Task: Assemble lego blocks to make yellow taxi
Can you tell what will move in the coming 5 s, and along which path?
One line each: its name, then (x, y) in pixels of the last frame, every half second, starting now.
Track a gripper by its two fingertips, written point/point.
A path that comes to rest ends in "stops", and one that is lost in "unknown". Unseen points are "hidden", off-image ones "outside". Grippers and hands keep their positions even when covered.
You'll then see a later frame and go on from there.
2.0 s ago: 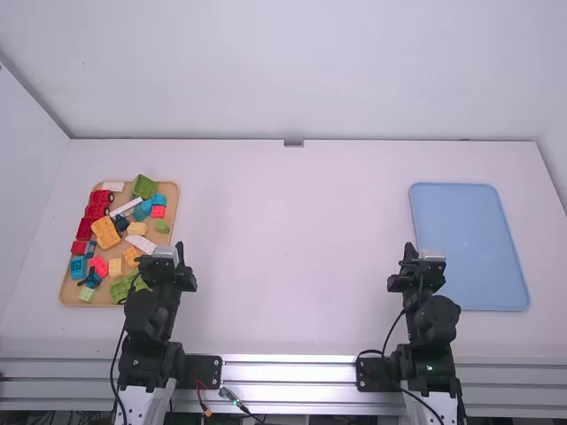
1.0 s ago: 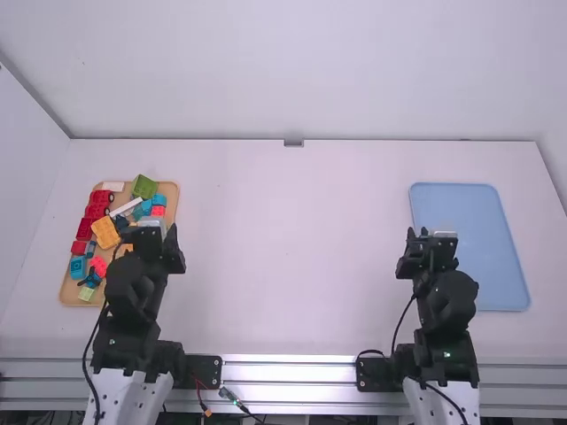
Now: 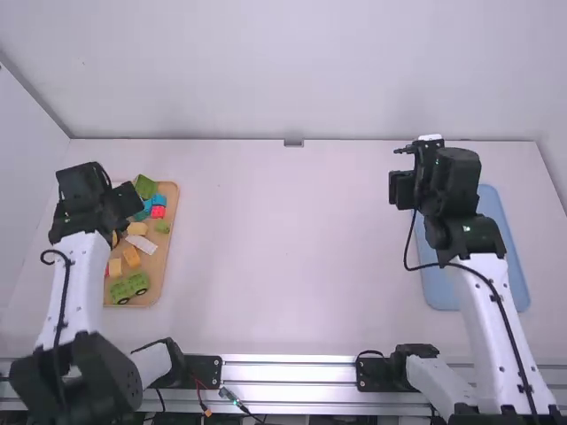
yellow wheeled car base: (106, 232) (106, 232) (106, 232) (106, 232) (106, 232) (107, 233) (108, 234) (107, 233) (122, 218) (207, 191) (277, 238)
robot's left gripper: (100, 208)/(133, 193) (80, 237)/(113, 217) (81, 236)/(112, 221) (90, 243)/(117, 230) (93, 244)/(120, 232) (94, 241)/(121, 228) (98, 244)/(124, 232) (101, 244)/(119, 234) (95, 232)/(114, 221) (196, 189)/(214, 195) (275, 232)/(279, 251)
robot's right gripper: (392, 174)/(426, 169) (372, 159)/(412, 149) (365, 155)/(406, 143) (365, 157)/(406, 144) (365, 157)/(405, 145) (365, 157)/(406, 145) (366, 157)/(406, 145) (365, 157)/(406, 145) (365, 159)/(406, 146) (370, 162)/(411, 151) (382, 163)/(424, 156)

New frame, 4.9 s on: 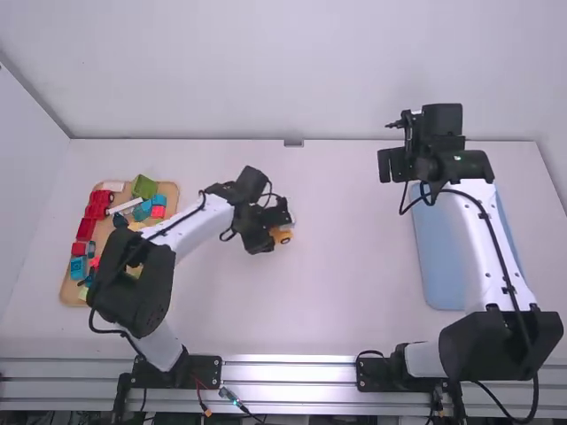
yellow wheeled car base: (276, 235) (284, 249) (289, 258) stops
robot's left gripper: (263, 230)/(269, 247) (285, 247)/(286, 267) (280, 251)/(281, 271) (279, 246)/(279, 279) (250, 195)/(266, 228) (118, 217)/(157, 211) (84, 275)/(119, 258) (90, 263)/(119, 255) (96, 262)/(120, 256) (106, 263)/(127, 259) (105, 263)/(126, 259)
robot's right gripper: (382, 163)/(424, 155) (381, 163)/(423, 156) (381, 165)/(422, 158) (380, 165)/(422, 158) (379, 165)/(420, 158) (377, 166)/(419, 158) (377, 165)/(418, 158) (373, 165)/(415, 157) stops

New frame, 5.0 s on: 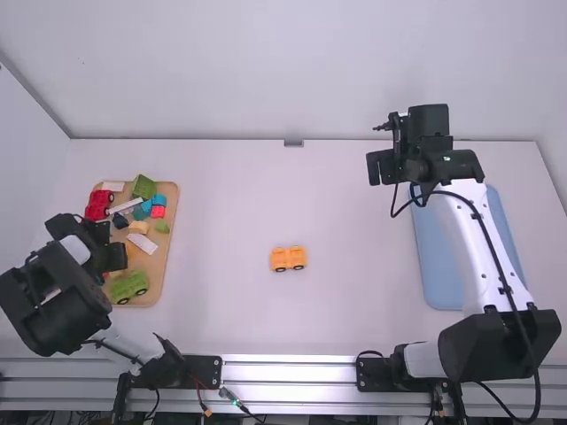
pale yellow block: (115, 267) (115, 267) (115, 268) (116, 268) (116, 269) (113, 261) (128, 236) hidden (250, 258) stops
robot's left gripper: (105, 263)/(126, 259) (107, 264)/(127, 260) (108, 262)/(127, 259) (112, 265)/(132, 261) (114, 268)/(125, 265) (106, 259)/(116, 254) (156, 225)/(167, 225) (249, 240)/(251, 250) (257, 258)/(256, 268) stops

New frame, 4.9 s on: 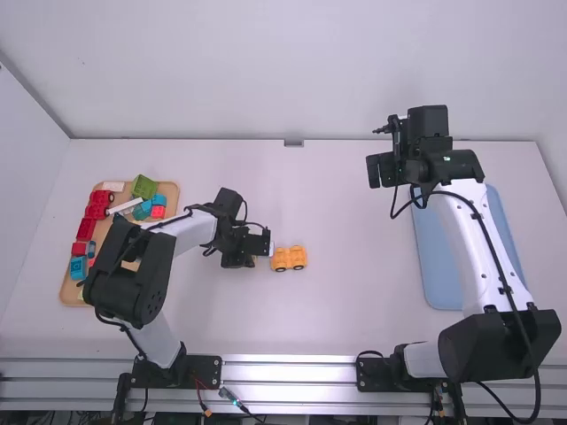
robot's left gripper: (255, 256)/(254, 266) (259, 248)/(253, 279) (256, 242)/(255, 275) (255, 242)/(255, 273) (252, 234)/(250, 267) (256, 243)/(253, 278) (259, 246)/(257, 279) (259, 250)/(257, 272) (257, 256)/(257, 266) (258, 255)/(258, 264) (259, 249)/(259, 258)
robot's right gripper: (371, 169)/(412, 161) (371, 169)/(412, 161) (371, 169)/(412, 161) (371, 169)/(412, 161) (347, 175)/(379, 153) (316, 231)/(325, 196) (302, 262)/(305, 226) (300, 270)/(300, 236) (297, 271)/(296, 237) (292, 267)/(291, 235) (286, 272)/(285, 241)

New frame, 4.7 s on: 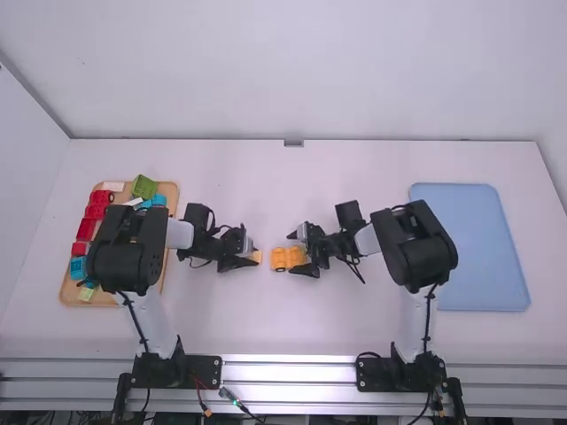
pale yellow block: (252, 257) (255, 252) (258, 247) (263, 246) (268, 250) (270, 252) (274, 253) (277, 253) stops
robot's left gripper: (259, 253)/(258, 263) (259, 249)/(259, 258) (262, 244)/(263, 253) (267, 242)/(269, 251) (273, 245)/(275, 255) (274, 248)/(276, 258) (284, 249)/(285, 259) (285, 246)/(285, 256) (285, 249)/(285, 258) (285, 243)/(285, 261) (285, 247)/(285, 256)

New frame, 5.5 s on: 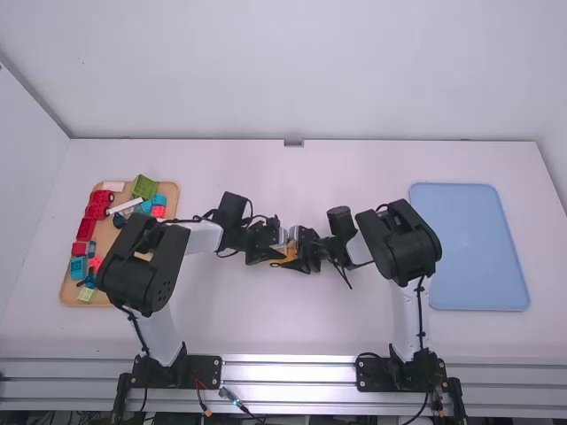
robot's left gripper: (285, 246)/(285, 255) (283, 244)/(283, 253) (282, 246)/(282, 255) (282, 246)/(283, 255) (283, 246)/(284, 255) (284, 246)/(284, 255) (284, 246)/(284, 255) (283, 244)/(284, 260) (286, 230)/(288, 257) (270, 242)/(270, 242) (279, 249)/(279, 249)

